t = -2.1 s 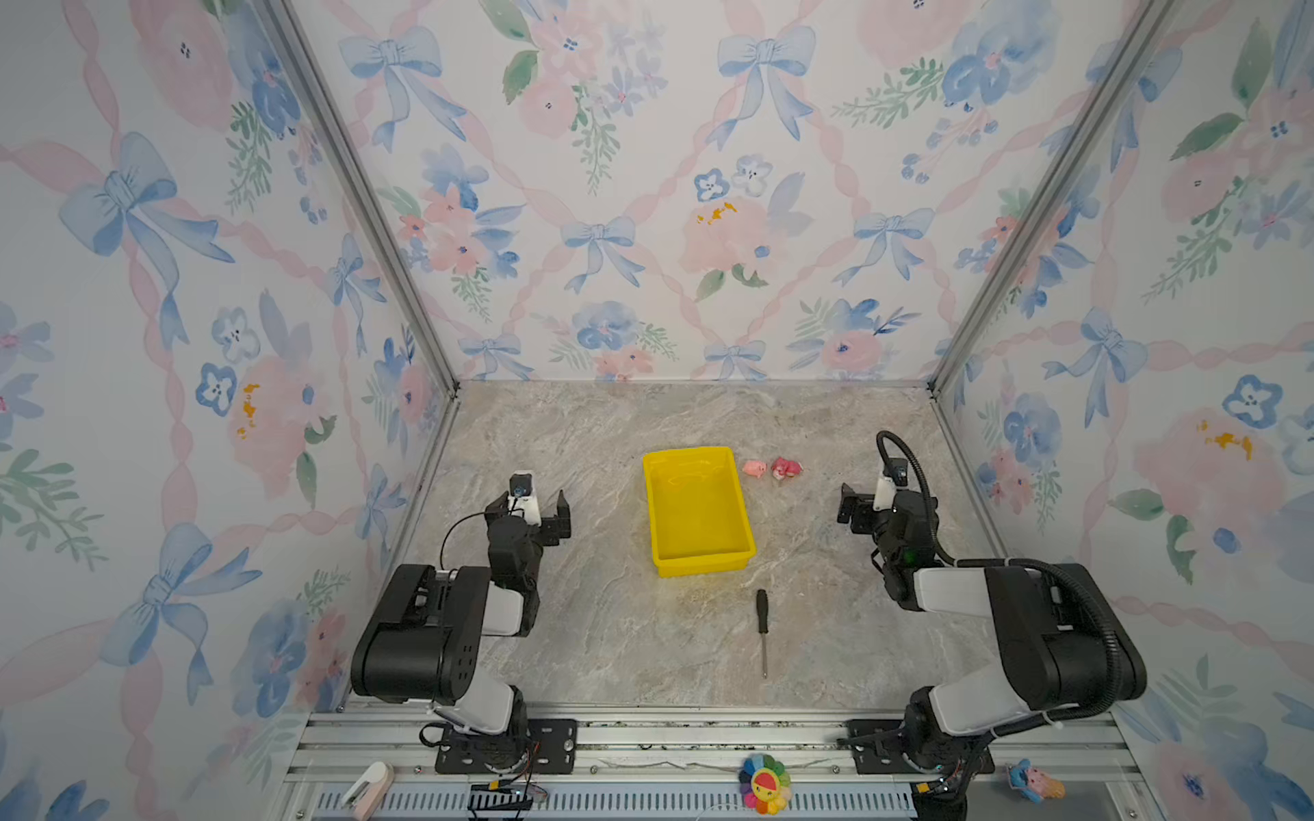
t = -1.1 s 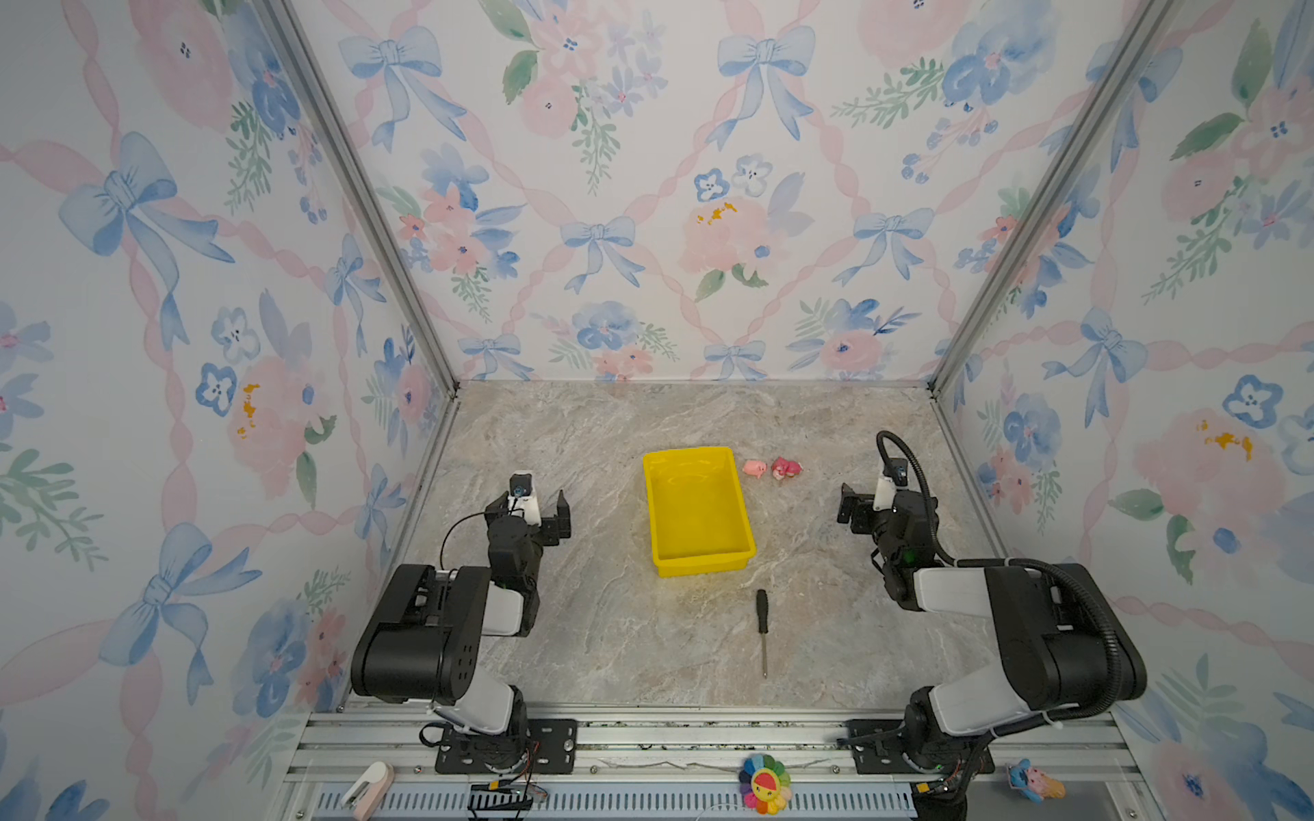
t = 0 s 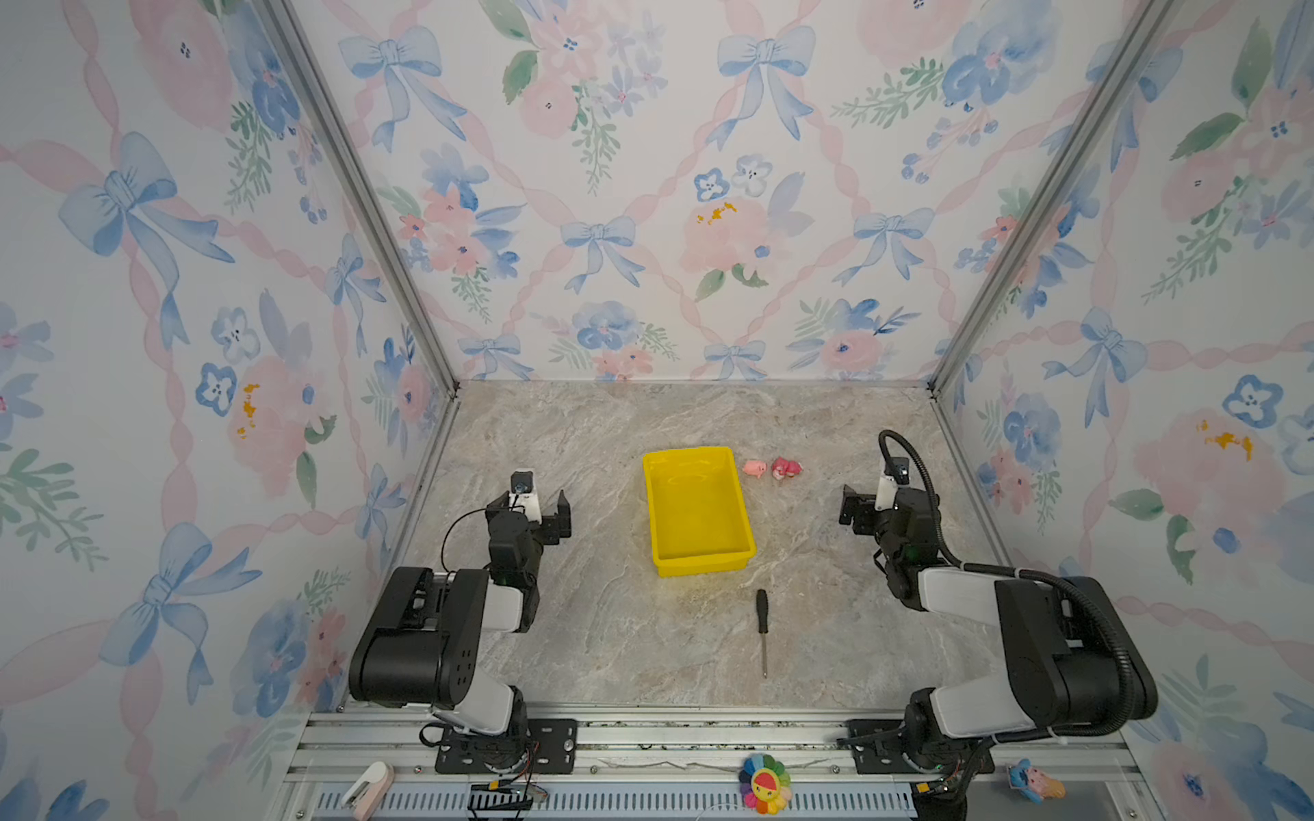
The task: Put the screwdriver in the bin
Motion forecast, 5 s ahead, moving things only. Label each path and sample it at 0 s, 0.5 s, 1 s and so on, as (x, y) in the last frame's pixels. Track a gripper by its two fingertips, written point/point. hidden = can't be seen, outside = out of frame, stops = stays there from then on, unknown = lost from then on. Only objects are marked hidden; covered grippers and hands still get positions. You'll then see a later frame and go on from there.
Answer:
robot's left gripper: (511, 489)/(560, 490) (508, 481)/(558, 479) (532, 472)/(580, 470) (569, 483)/(614, 483) (582, 490)/(625, 489) (593, 503)/(636, 504) (589, 511)/(632, 511) (612, 520)/(652, 524) (661, 556)/(695, 575) stops
robot's right gripper: (846, 488)/(896, 490) (847, 486)/(899, 489) (863, 483)/(915, 502) (818, 529)/(872, 539) (779, 568)/(830, 570) (748, 591)/(794, 589) (749, 600)/(781, 598) (753, 603)/(777, 602) (757, 601)/(774, 601) stops

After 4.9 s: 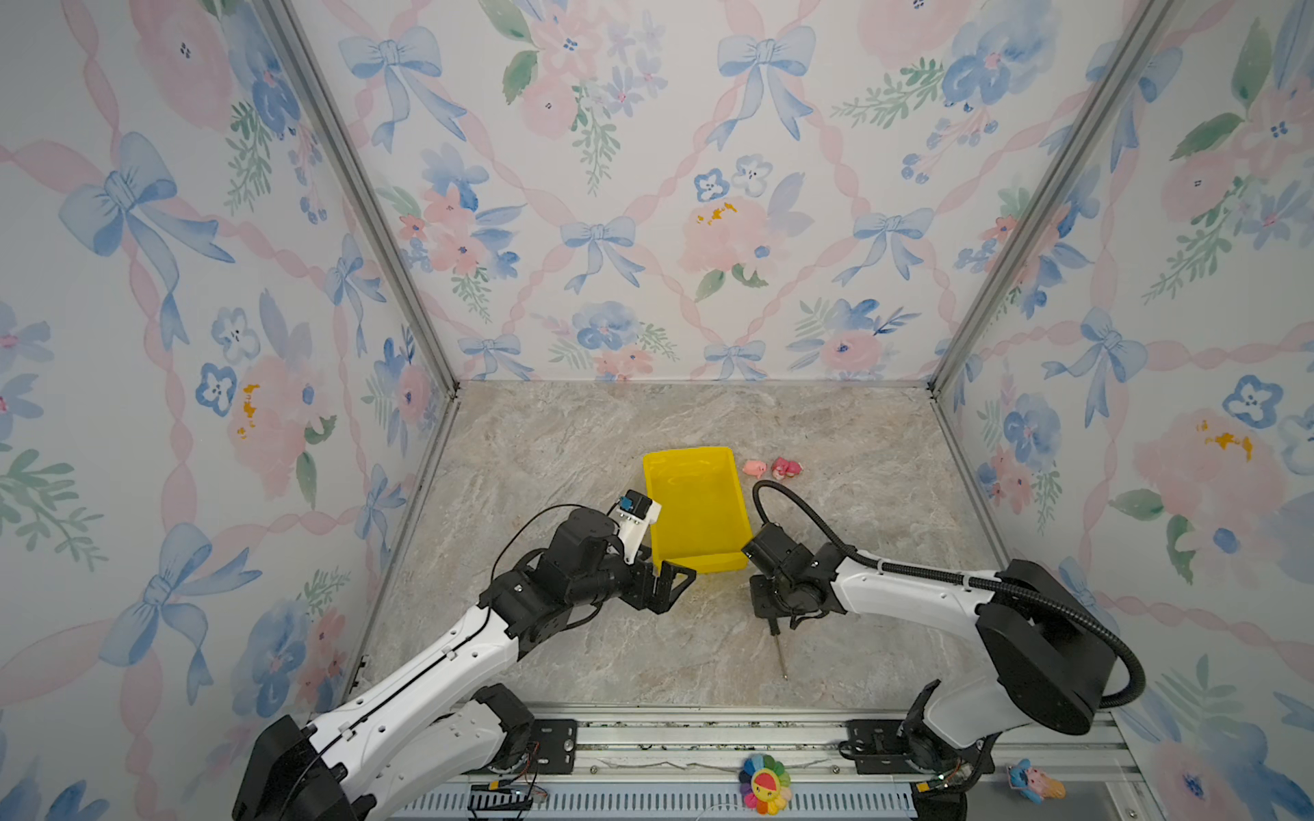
black-handled screwdriver: (774, 628) (789, 613) (798, 585) (757, 524) (718, 498) (703, 500) (698, 507) stops
robot's left gripper: (654, 554)/(693, 574) (653, 551)/(692, 574) (640, 535)/(682, 561) (640, 535)/(682, 564) (648, 537)/(688, 566) (654, 531)/(695, 558) (640, 523)/(682, 544) (636, 521)/(677, 542) (630, 526)/(672, 549) (615, 526)/(659, 545) (602, 521)/(649, 535)
robot's right gripper: (761, 601)/(771, 600) (776, 593)/(785, 592) (789, 550)/(799, 550) (749, 490)/(758, 490) (708, 471)/(717, 471) (691, 469)/(699, 469) (691, 486)/(699, 487) (691, 492)/(700, 493) (689, 483)/(712, 484) (713, 463)/(754, 462) (768, 479)/(826, 478)

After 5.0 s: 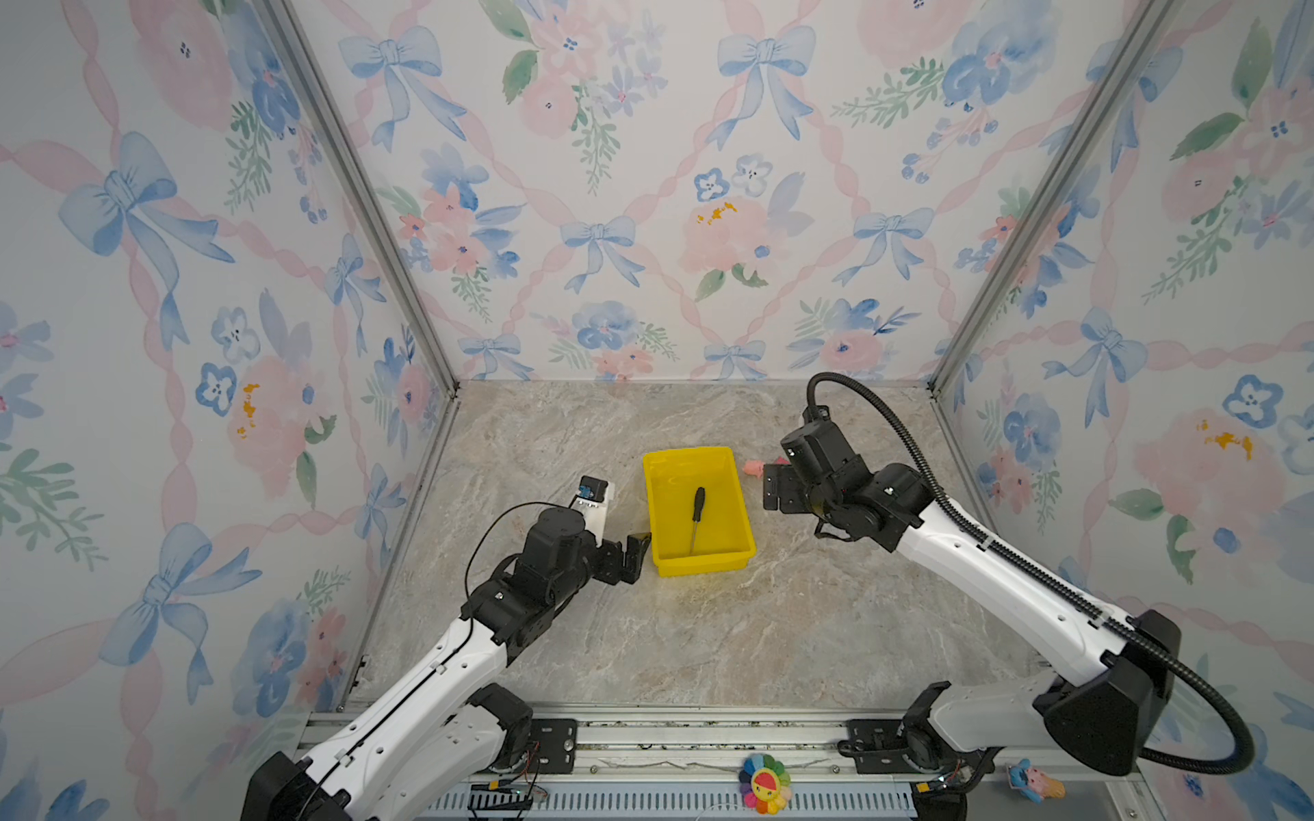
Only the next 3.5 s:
robot's left gripper: (602, 521)/(649, 535) (593, 518)/(642, 531) (549, 519)/(603, 521) (516, 532)/(571, 531) (492, 548)/(545, 544) (494, 528)/(547, 524) (503, 499)/(553, 497) (508, 497)/(557, 496)
robot's right gripper: (768, 479)/(826, 478) (789, 494)/(848, 493) (874, 523)/(935, 538) (864, 547)/(922, 550) (855, 533)/(910, 534) (846, 502)/(897, 503) (852, 495)/(902, 499) (853, 494)/(903, 498)

